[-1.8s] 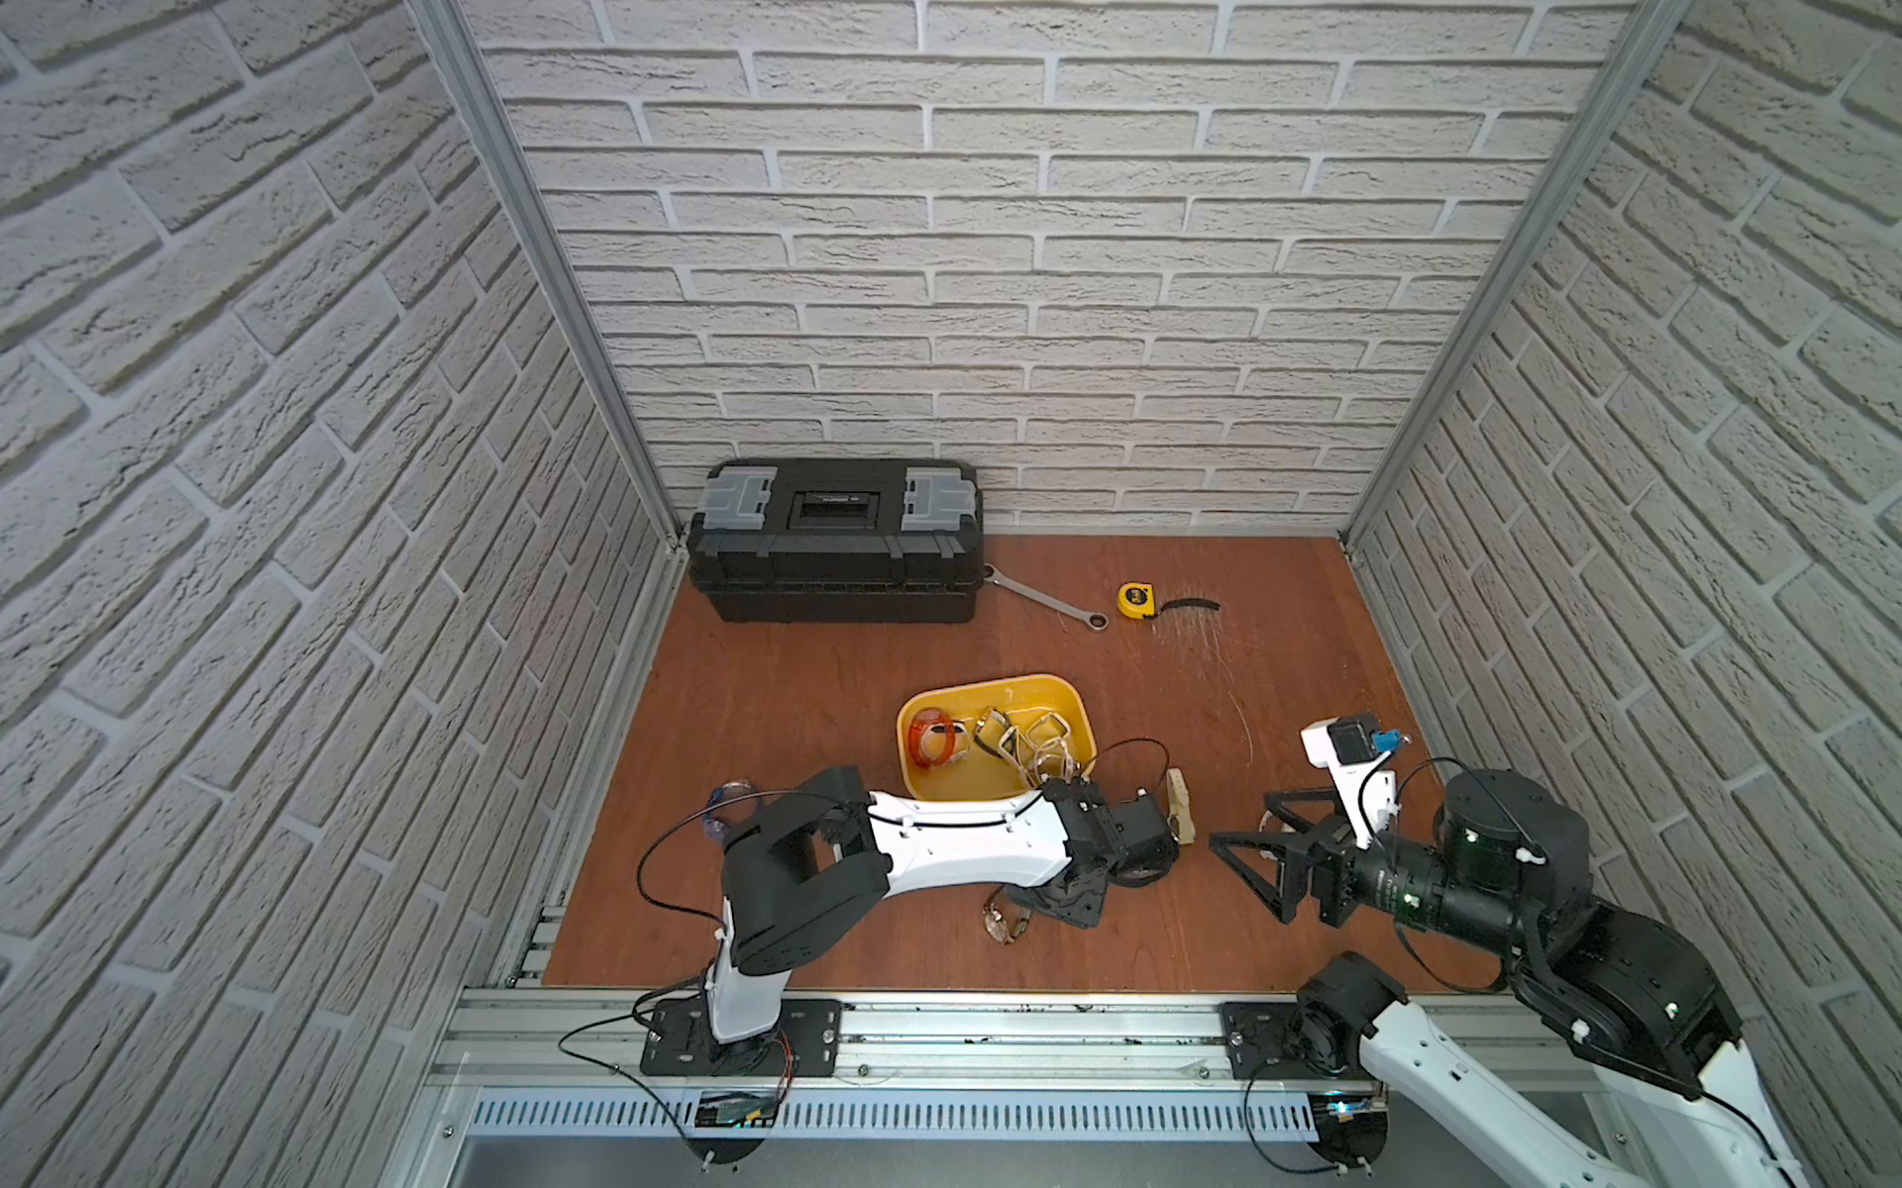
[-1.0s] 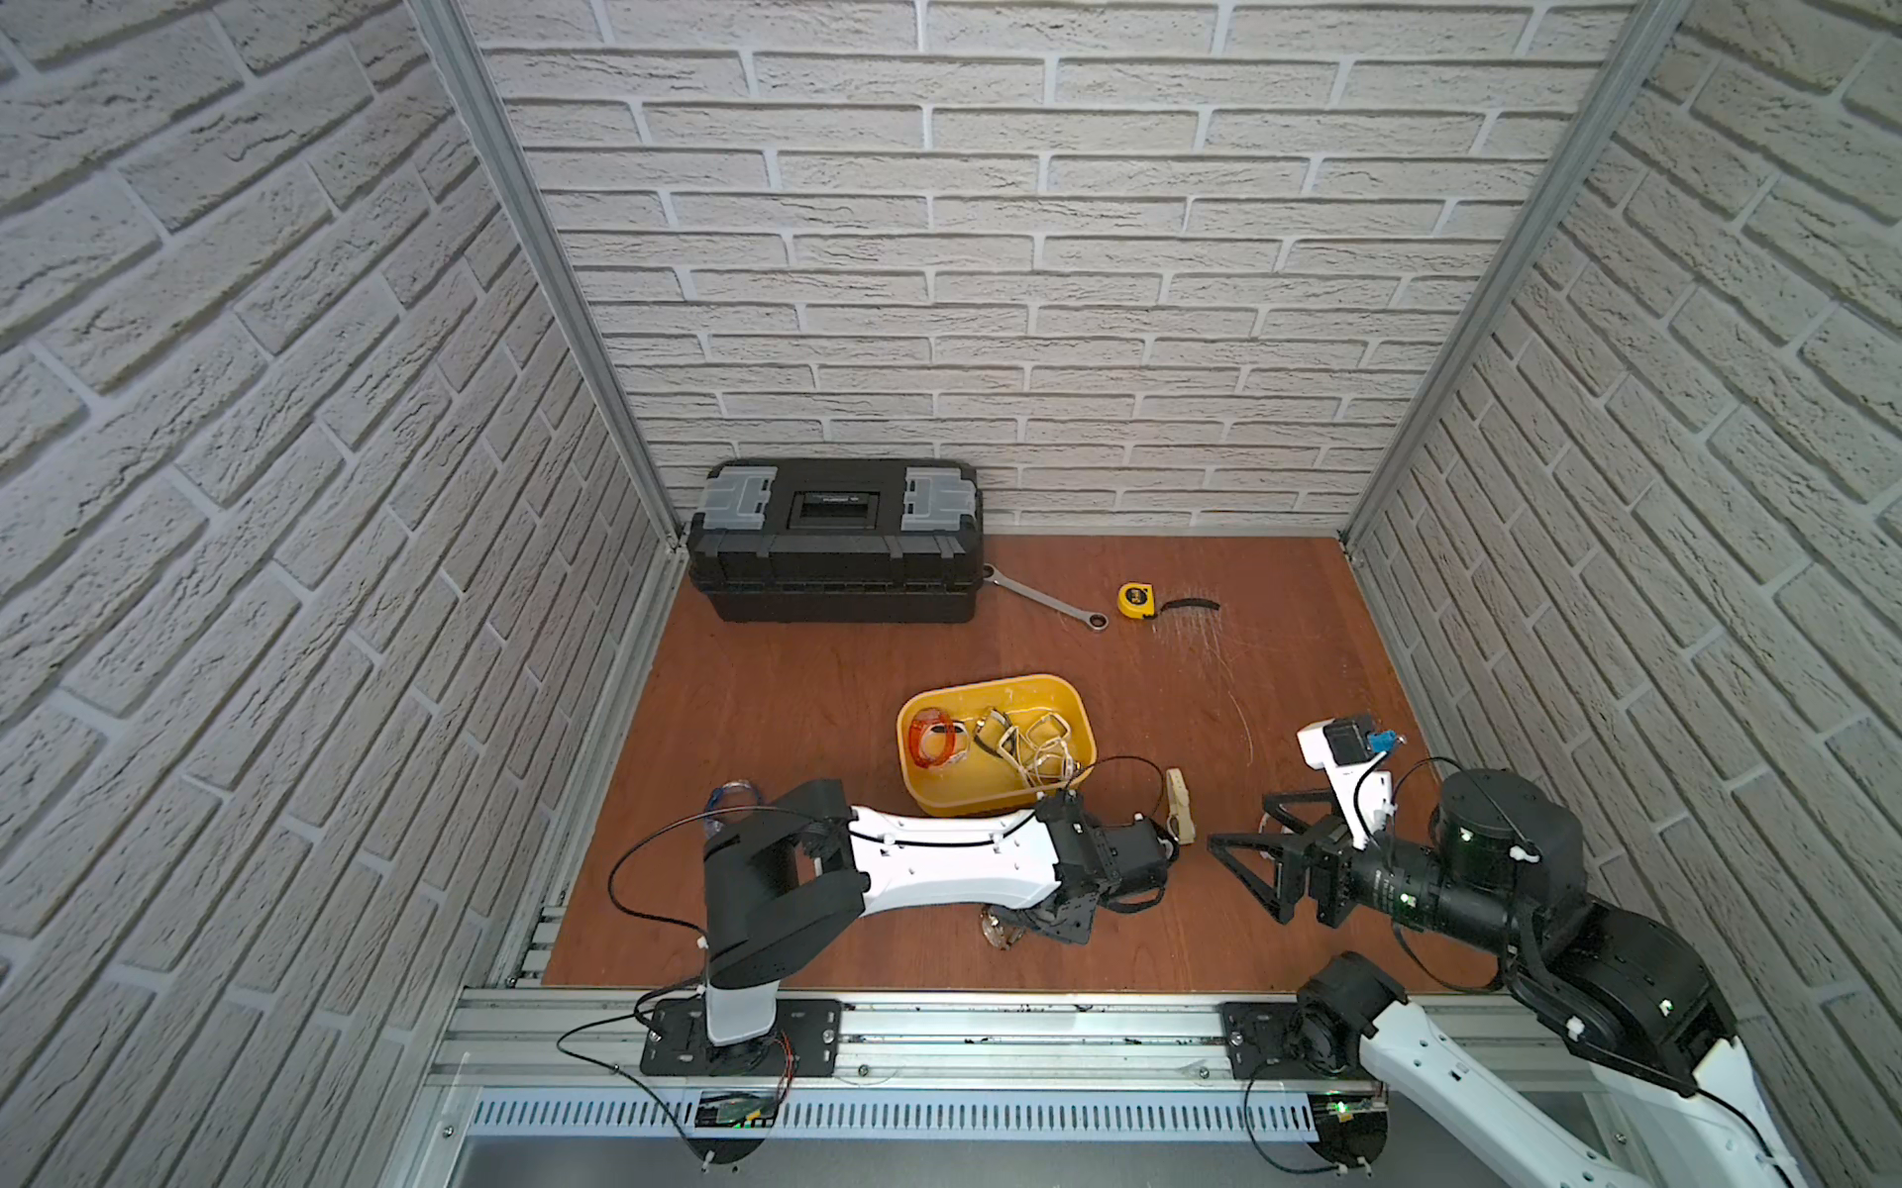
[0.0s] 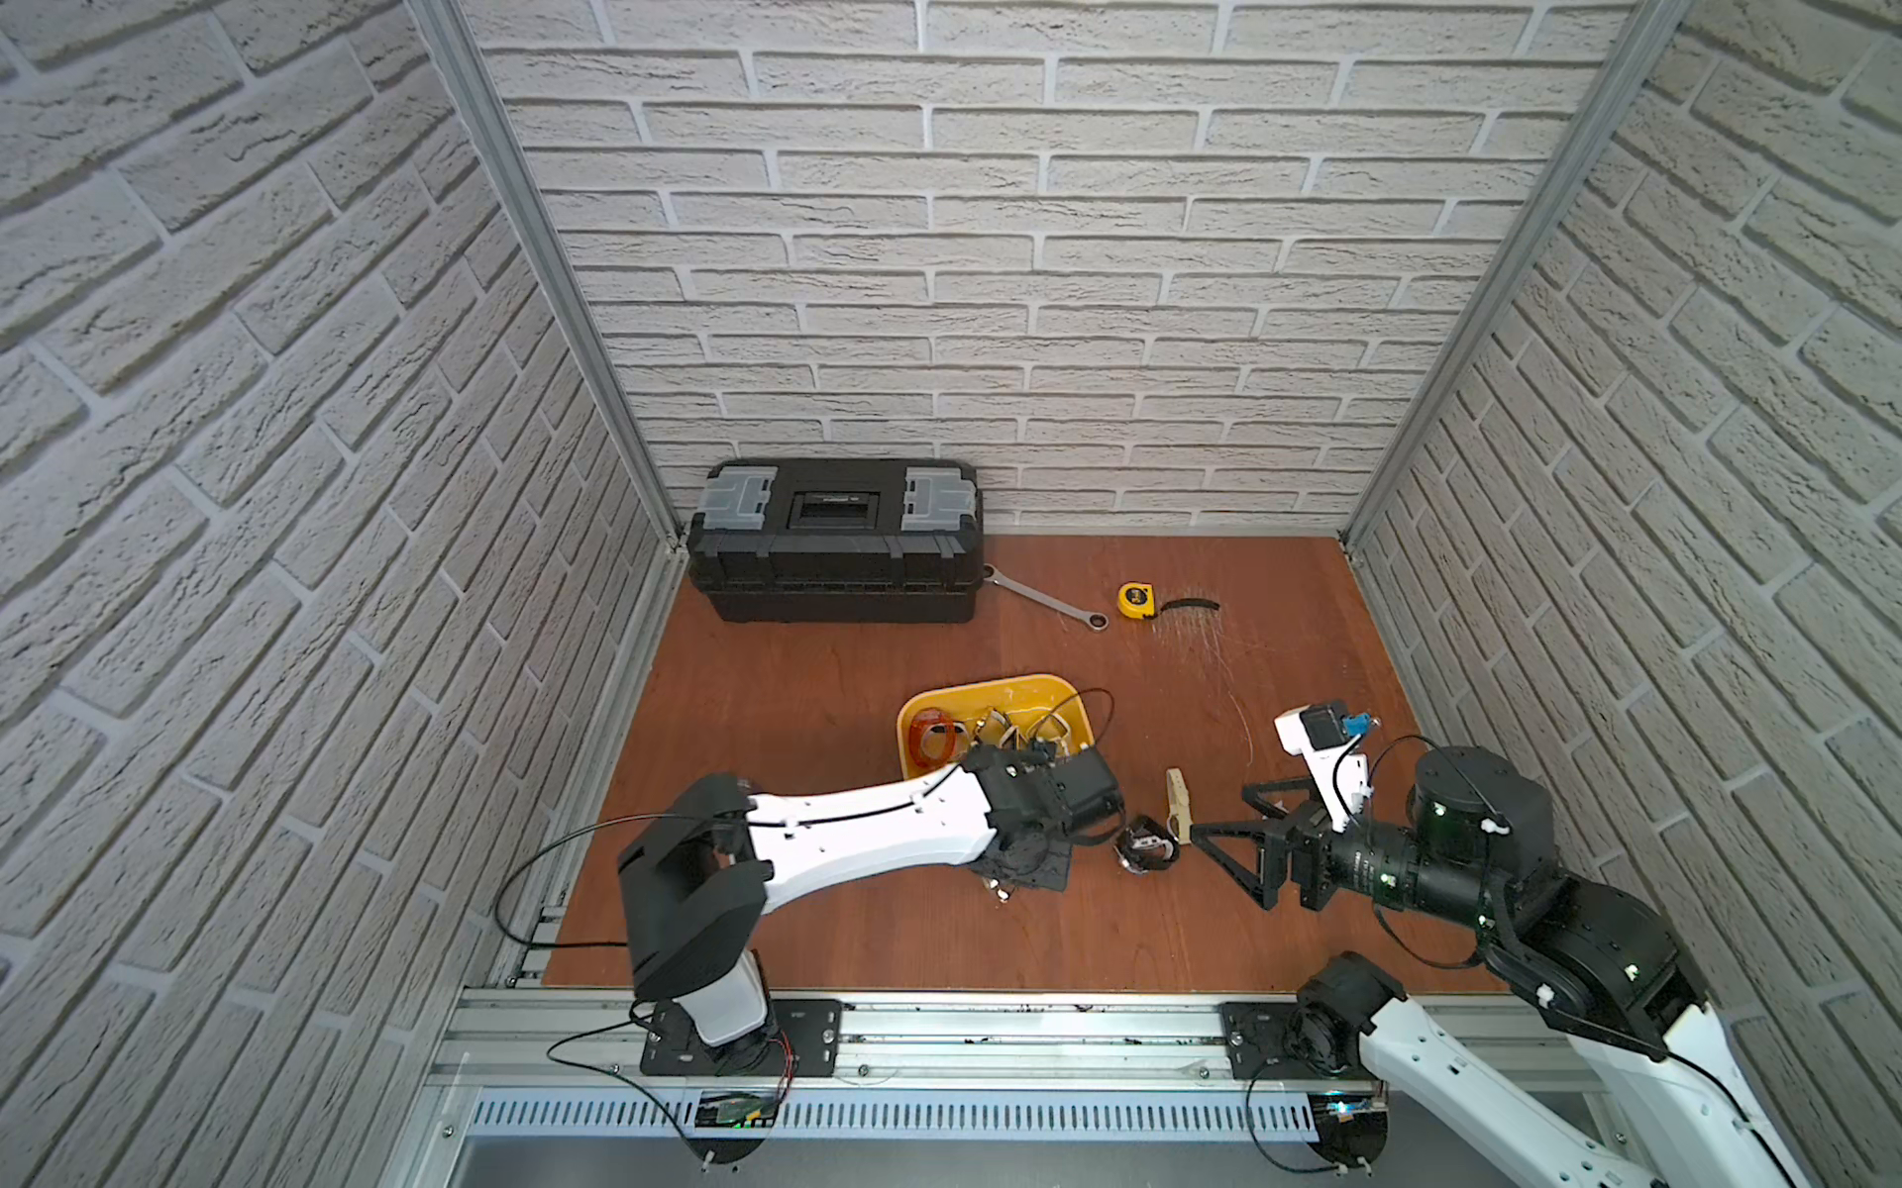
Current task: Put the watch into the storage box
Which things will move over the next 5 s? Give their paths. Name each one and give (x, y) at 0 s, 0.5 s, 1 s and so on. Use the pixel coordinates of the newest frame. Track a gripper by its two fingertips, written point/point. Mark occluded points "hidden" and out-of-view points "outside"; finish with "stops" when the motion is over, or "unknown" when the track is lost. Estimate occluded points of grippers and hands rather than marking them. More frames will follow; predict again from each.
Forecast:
brown strap watch: (1002, 882) (972, 797) (973, 767) stops
beige strap watch: (1180, 805) (1180, 805) (1180, 805) (1180, 805) (1180, 805) (1180, 805) (1180, 805) (1175, 805) (1157, 793) (1105, 758) (1053, 723)
robot's left gripper: (1022, 863)/(1027, 864) (974, 748)/(979, 749) (998, 749)/(1002, 750) (1008, 766)/(1012, 766) (984, 753)/(1028, 758) (1010, 704)/(1087, 726) (1011, 828)/(1080, 887) (1018, 847)/(1086, 915) (1012, 839)/(1081, 905) (977, 819)/(1051, 876) (912, 802)/(992, 842)
robot's right gripper: (1191, 828)/(1239, 792) (1181, 823)/(1228, 787) (1173, 826)/(1221, 792) (1170, 827)/(1220, 795) (1151, 818)/(1213, 806) (1169, 814)/(1218, 825) (1166, 796)/(1198, 804) (1163, 805)/(1185, 811) (1168, 807)/(1170, 808) (1159, 747)/(1162, 747) (1035, 707)/(1038, 706)

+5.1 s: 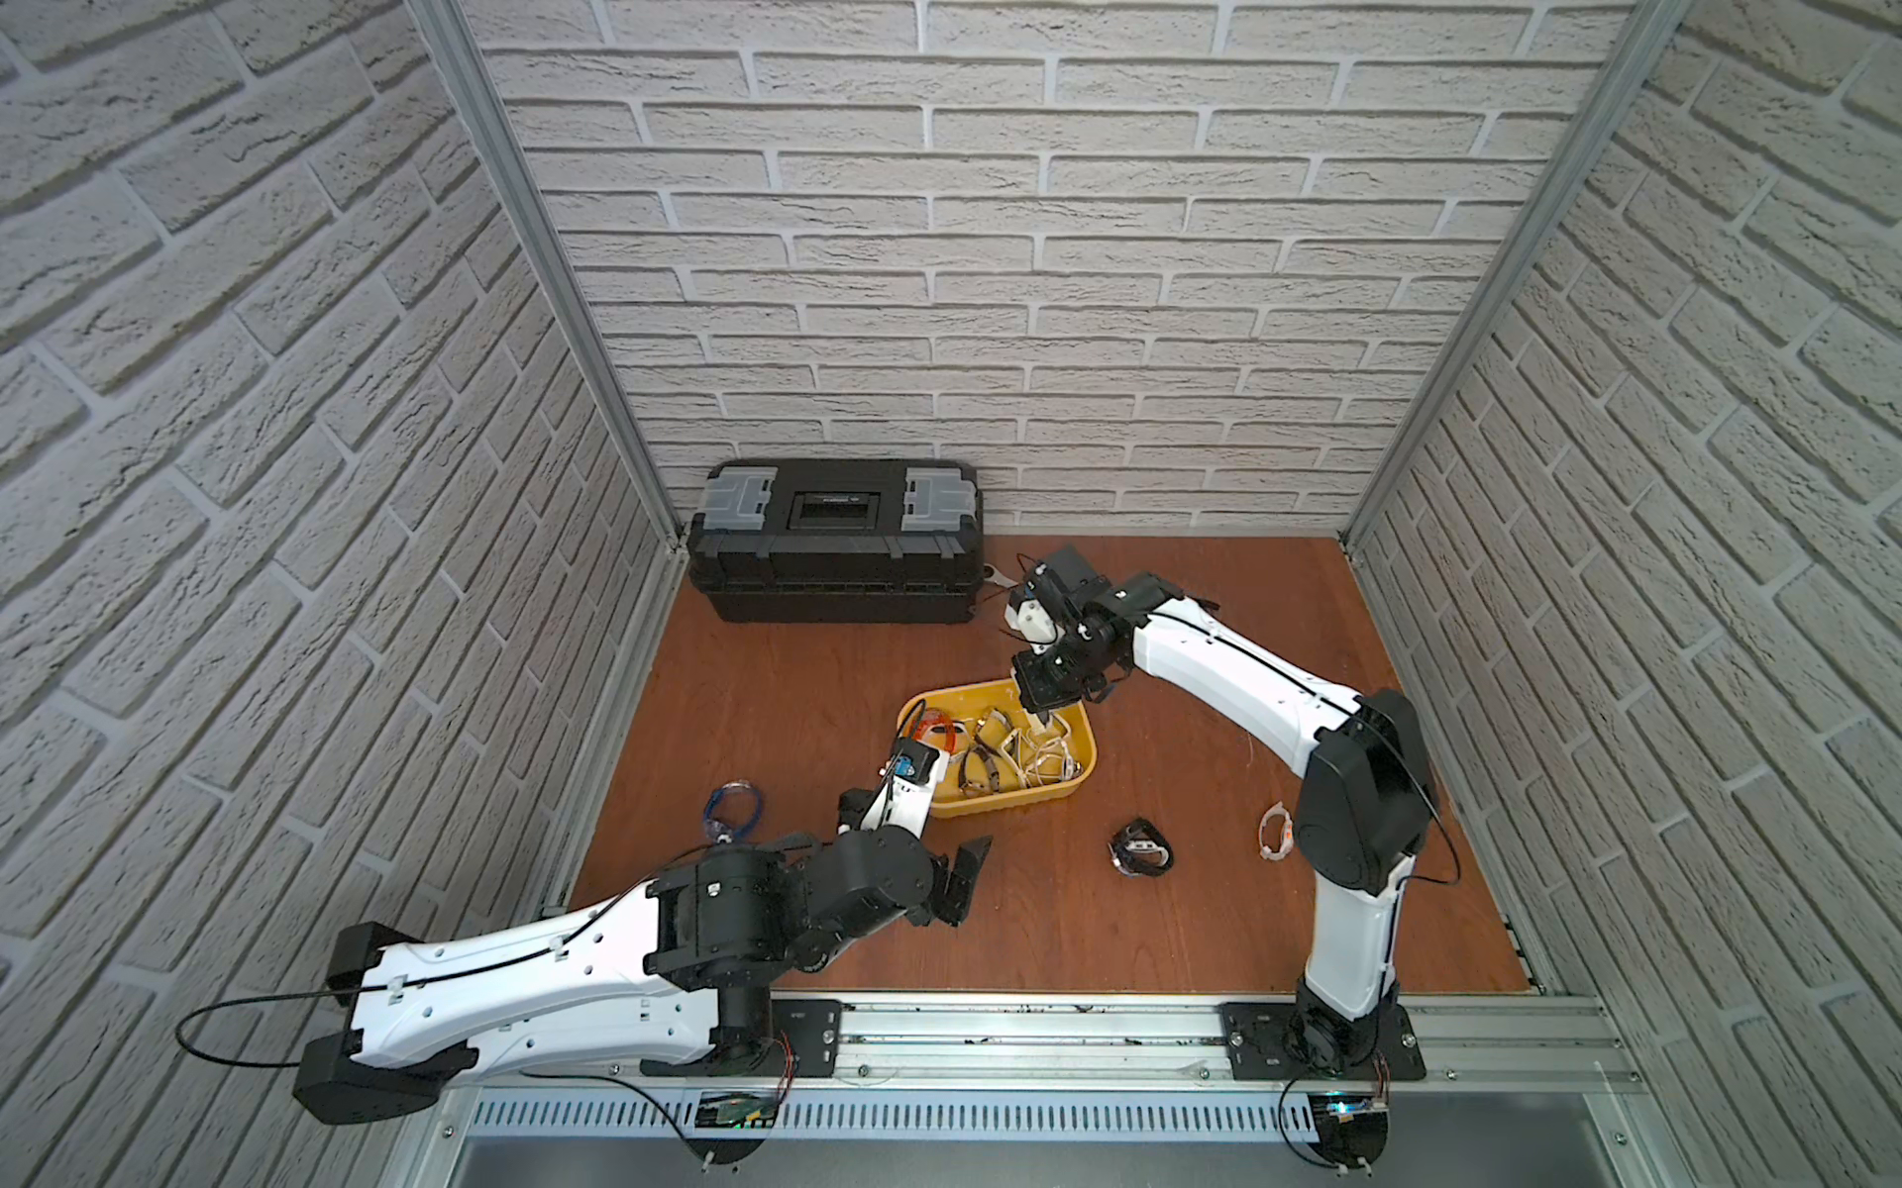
blue watch: (731, 808) (731, 808) (731, 808) (731, 808) (731, 808) hidden (731, 817) (735, 813) (762, 797) (863, 786) (963, 775)
robot's left gripper: (908, 803)/(989, 842) (906, 805)/(987, 844) (904, 804)/(986, 841) (900, 800)/(982, 835) (796, 788)/(881, 773) (716, 813)/(784, 771) (742, 802)/(775, 784) (750, 803)/(761, 798) (792, 768)/(795, 767) (974, 746)/(977, 746) (985, 768)/(989, 768)
robot's right gripper: (1024, 701)/(1027, 700) (1024, 708)/(1026, 707) (1026, 715)/(1029, 714) (1013, 725)/(1036, 711) (1021, 696)/(1069, 676) (1053, 754)/(1097, 721) (1056, 774)/(1097, 740) (1065, 787)/(1102, 748) (1080, 780)/(1123, 741) (1094, 786)/(1144, 754) (1111, 795)/(1162, 760)

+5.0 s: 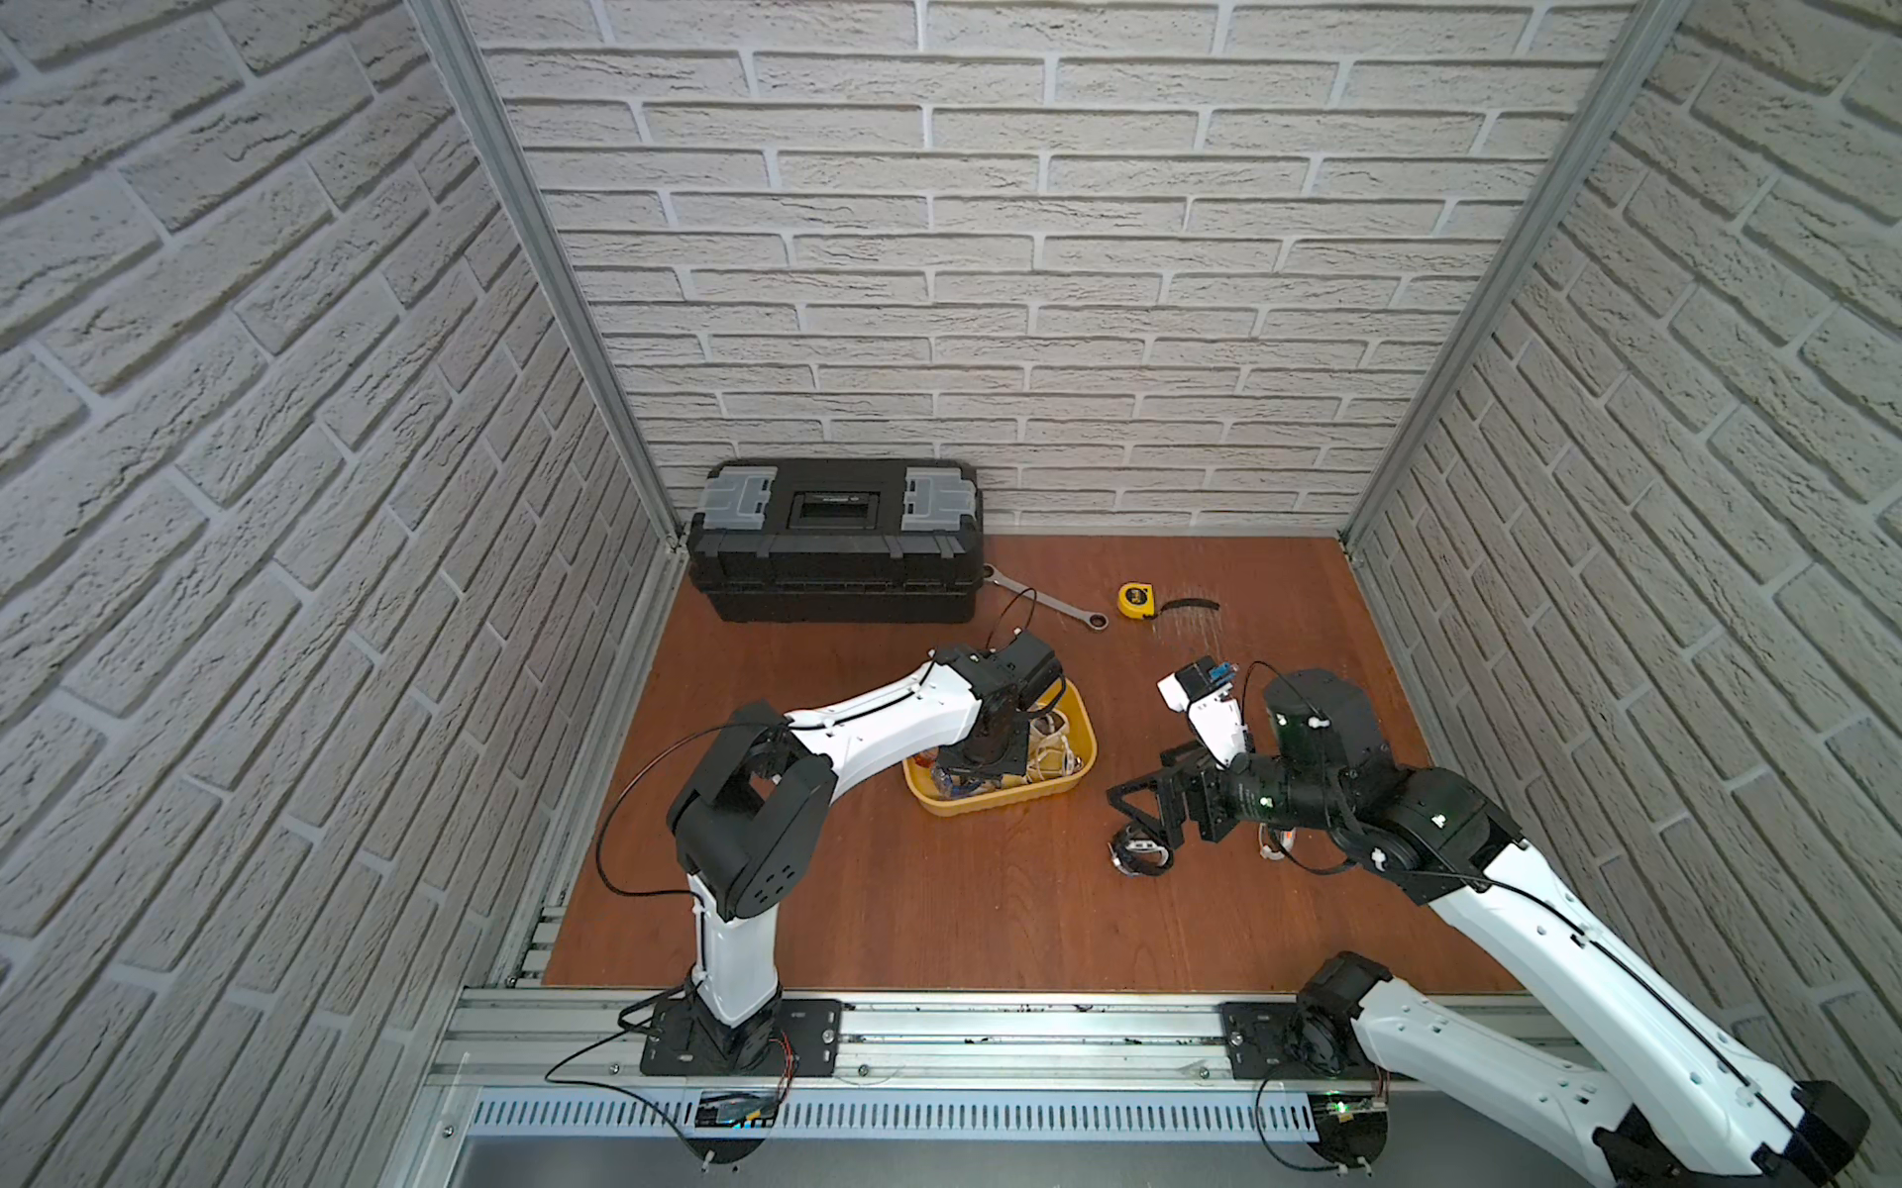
black watch: (1141, 846) (1141, 846) (1141, 846) (1141, 846) (1138, 844) (1132, 840) (1132, 835) (1132, 835) (1133, 831) (1125, 799) (1050, 745)
robot's left gripper: (985, 768)/(989, 768) (973, 768)/(1003, 770) (974, 720)/(1049, 727) (1013, 765)/(1092, 803) (987, 769)/(1068, 807) (969, 765)/(1051, 800) (951, 773)/(1032, 807) (936, 784)/(1017, 817) (936, 784)/(1016, 817) (927, 785)/(1008, 815) (882, 778)/(966, 799)
robot's right gripper: (1111, 795)/(1162, 760) (1109, 797)/(1166, 776) (1121, 820)/(1177, 813) (1121, 856)/(1153, 852) (1121, 868)/(1145, 862) (1128, 852)/(1131, 851) (1115, 836)/(1135, 828) (1108, 843)/(1132, 832) (1117, 837)/(1120, 836) (1118, 796)/(1120, 795) (1018, 741)/(1020, 740)

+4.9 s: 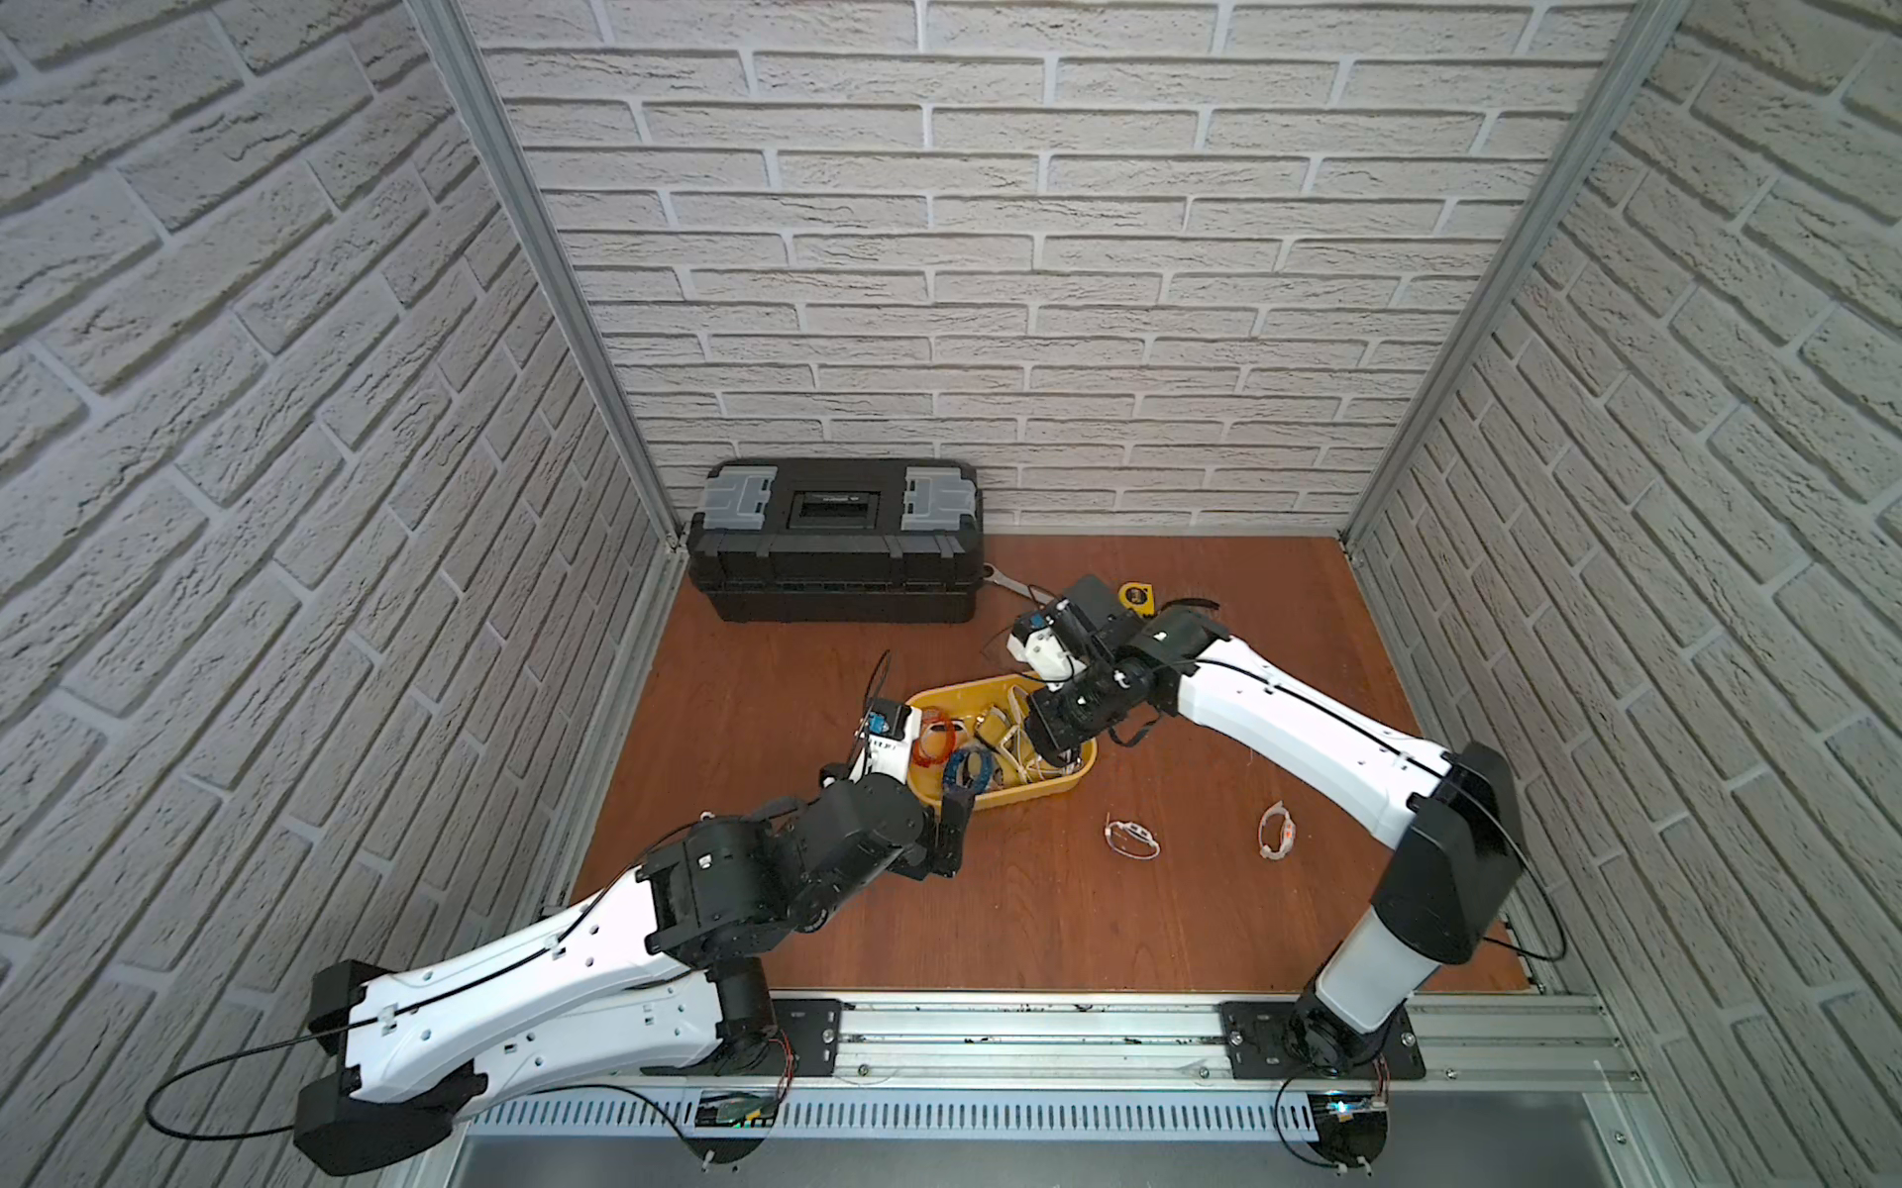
black watch: (1055, 742) (1018, 761) (1011, 766) (1021, 769) (1034, 754) (1028, 766) stops
robot's left gripper: (889, 777)/(973, 799) (870, 782)/(954, 800) (869, 784)/(953, 801) (868, 787)/(952, 805) (872, 789)/(956, 808) (872, 793)/(955, 811) (874, 793)/(958, 811) (875, 793)/(958, 811) (879, 794)/(962, 812) (943, 815)/(1020, 849) (982, 825)/(1055, 871)
robot's right gripper: (1034, 737)/(1035, 736) (997, 762)/(999, 760) (1002, 760)/(1004, 759) (1005, 779)/(1024, 765) (1016, 750)/(1029, 743) (1035, 748)/(1040, 747) (1032, 748)/(1035, 747) (1032, 742)/(1040, 740) (1086, 734)/(1121, 728) (1147, 844)/(1194, 842) (1145, 854)/(1184, 856)

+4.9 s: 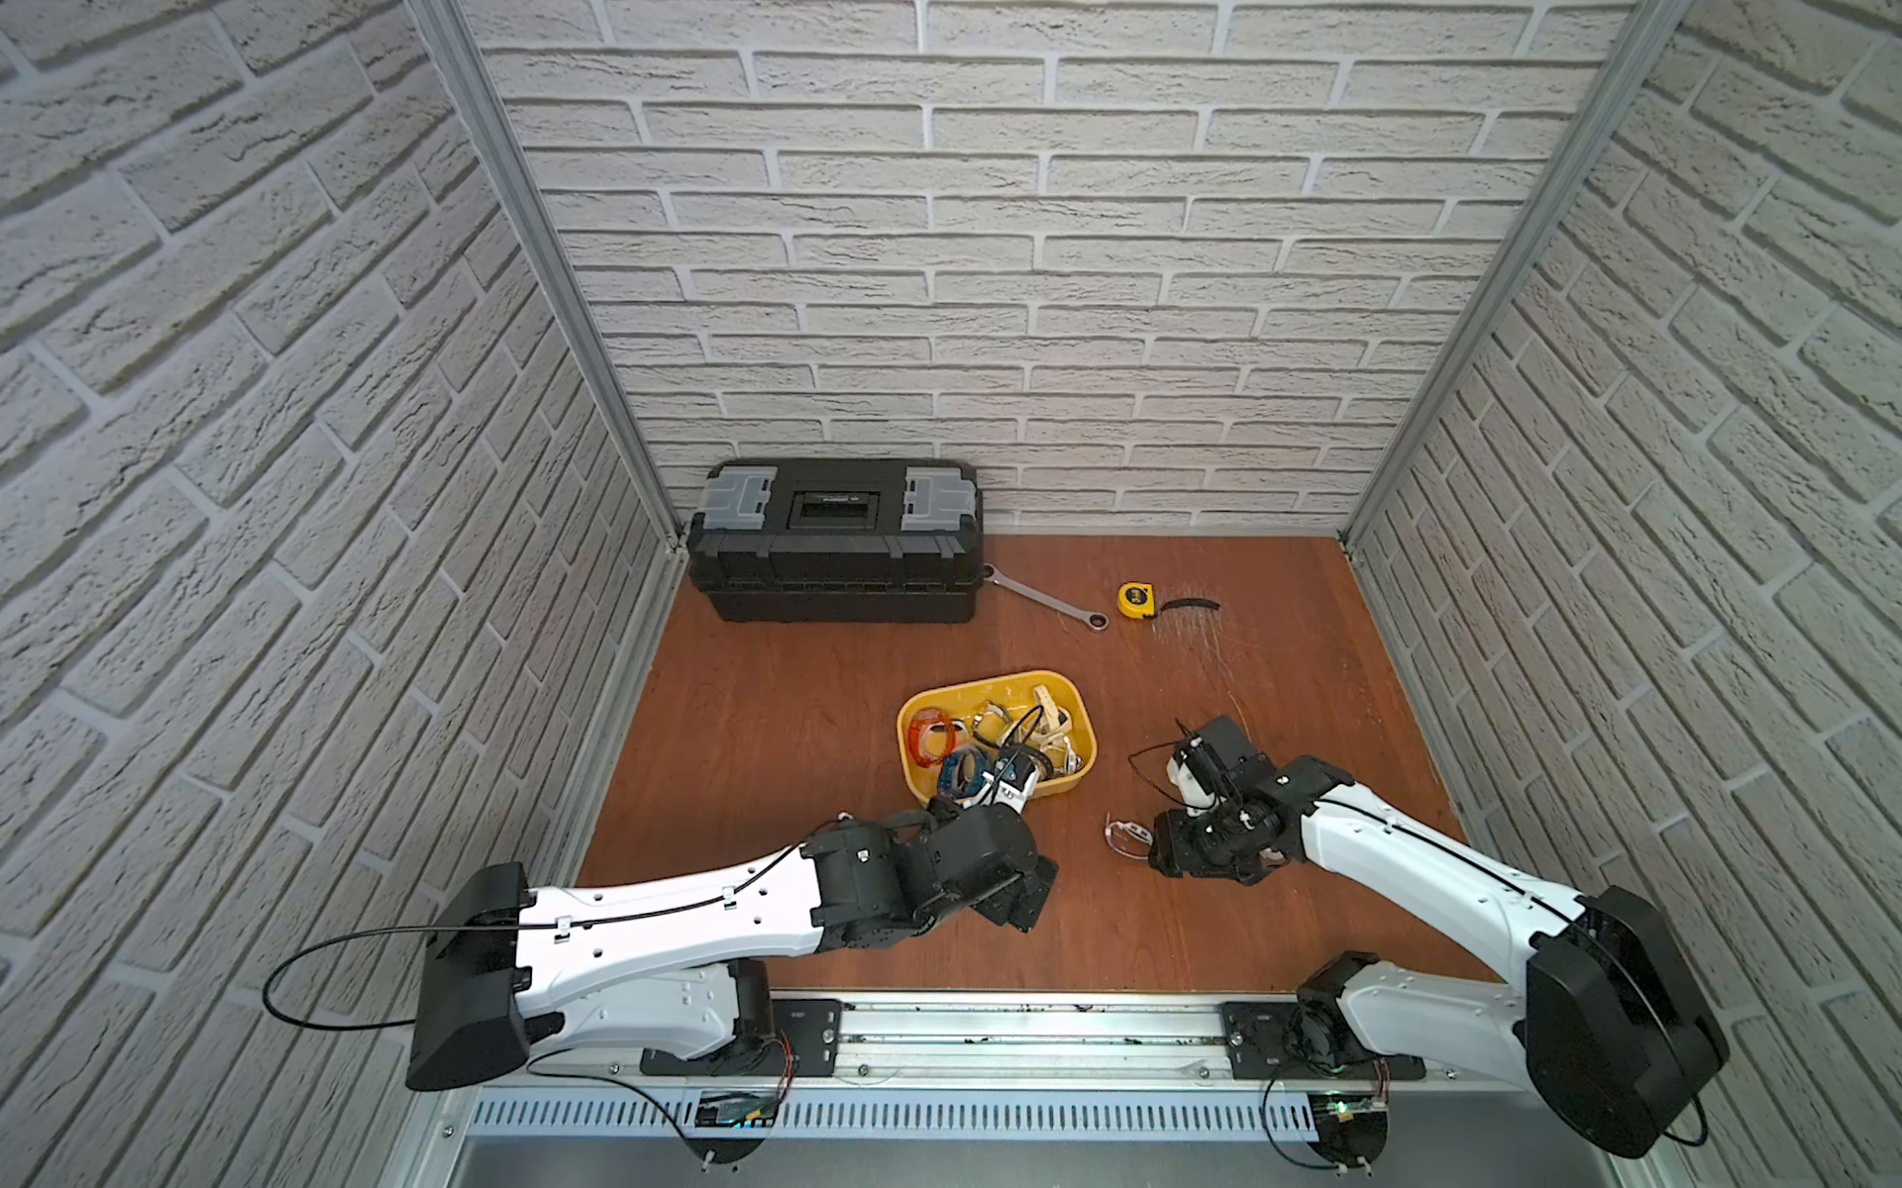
thin pink and silver watch: (1132, 841) (1132, 819) (1132, 797) (1059, 734) (1004, 719) stops
pale pink strap watch: (1275, 832) (1275, 832) (1275, 832) (1275, 832) hidden (1275, 832) (1275, 832) (1275, 832) (1275, 832) (1275, 822) (1144, 732)
robot's left gripper: (977, 824)/(1051, 868) (983, 824)/(1056, 872) (968, 812)/(1043, 858) (895, 789)/(977, 819) (887, 794)/(969, 822) (885, 796)/(967, 823) (886, 797)/(968, 826) (910, 802)/(990, 833) (903, 806)/(982, 837) (892, 806)/(971, 835) (888, 808)/(967, 835)
robot's right gripper: (1151, 863)/(1191, 864) (1142, 851)/(1171, 853) (1153, 834)/(1156, 834) (1084, 719)/(1086, 719) (1010, 722)/(1013, 722) (1009, 723)/(1033, 716) (1150, 717)/(1181, 718) (1248, 792)/(1274, 802) (1252, 820)/(1274, 827) (1264, 826)/(1267, 827) (1136, 713)/(1139, 713)

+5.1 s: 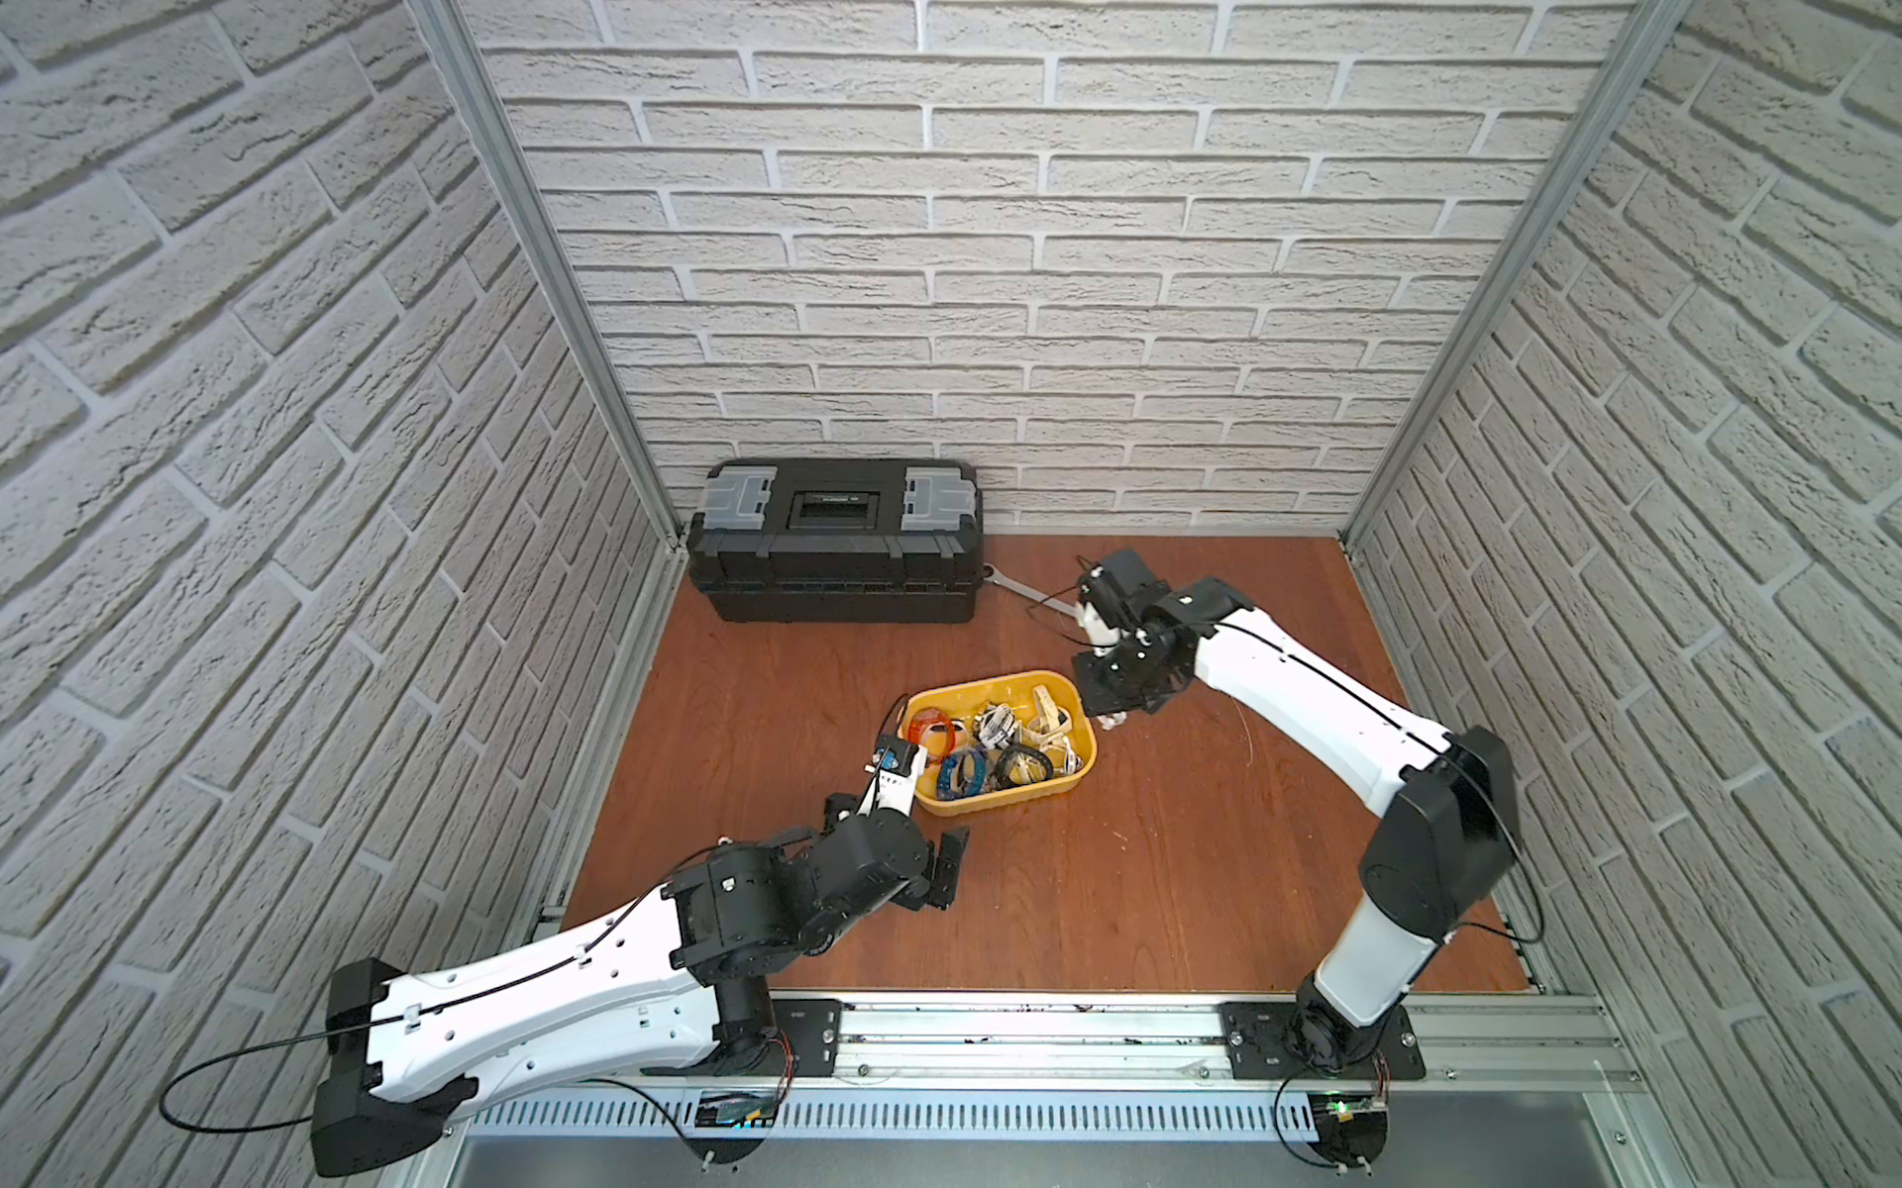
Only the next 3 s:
pale pink strap watch: (1112, 710) (1022, 728) stops
robot's left gripper: (886, 807)/(965, 833) (878, 806)/(959, 829) (876, 807)/(957, 829) (858, 792)/(939, 802) (733, 742)/(807, 706) (678, 741)/(754, 716) (712, 710)/(784, 700)
robot's right gripper: (1094, 701)/(1097, 700) (1014, 715)/(1016, 714) (1005, 720)/(1020, 712) (1024, 676)/(1079, 653) (1244, 708)/(1323, 723) (1226, 708)/(1300, 715) (1205, 688)/(1277, 686)

